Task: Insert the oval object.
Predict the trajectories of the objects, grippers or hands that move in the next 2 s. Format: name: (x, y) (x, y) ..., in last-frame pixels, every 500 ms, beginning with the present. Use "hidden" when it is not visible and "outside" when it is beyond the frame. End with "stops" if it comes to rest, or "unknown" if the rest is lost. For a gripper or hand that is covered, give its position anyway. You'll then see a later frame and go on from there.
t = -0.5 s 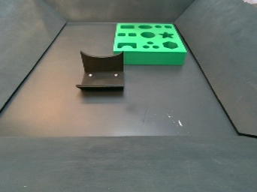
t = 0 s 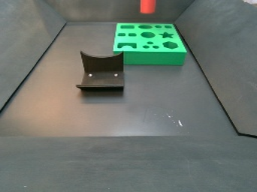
red oval peg: (148, 6) (148, 10) (147, 13) stops

